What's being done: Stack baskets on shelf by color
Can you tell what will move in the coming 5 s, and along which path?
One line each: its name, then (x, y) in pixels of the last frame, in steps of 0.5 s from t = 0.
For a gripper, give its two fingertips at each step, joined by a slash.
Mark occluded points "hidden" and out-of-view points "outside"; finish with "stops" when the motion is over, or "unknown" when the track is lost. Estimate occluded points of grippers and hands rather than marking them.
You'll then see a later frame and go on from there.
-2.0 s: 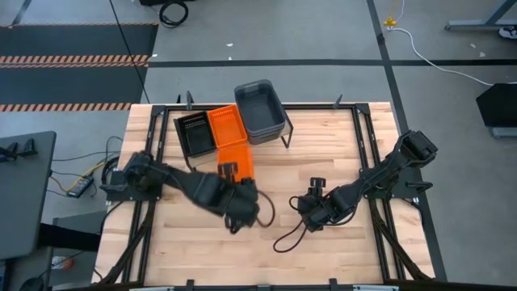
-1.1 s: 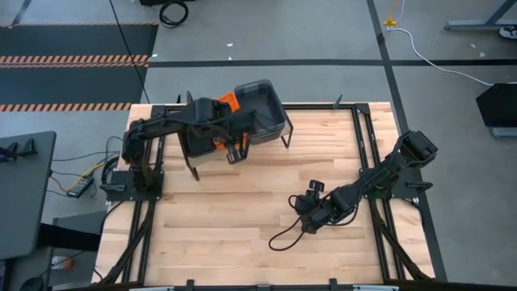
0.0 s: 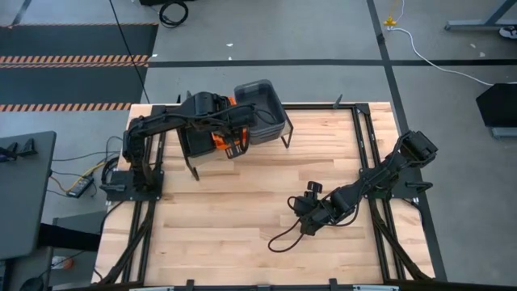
robot's left gripper: (235, 130)/(236, 135) (234, 130)/(237, 136) (237, 135)/(240, 142) (243, 146)/(245, 153) (233, 156)/(235, 164) (247, 176)/(248, 183) (261, 177)/(260, 184) (235, 178)/(235, 178) (211, 174)/(211, 174) (200, 180)/(200, 180) (198, 184)/(198, 185)
robot's right gripper: (297, 213)/(299, 202) (297, 213)/(299, 202) (295, 209)/(297, 198) (293, 199)/(294, 189) (305, 180)/(307, 171) (320, 160)/(321, 156) (319, 163)/(319, 162) (320, 162)/(320, 162) (325, 162)/(325, 161) (323, 171)/(323, 171) (322, 173)/(322, 173)

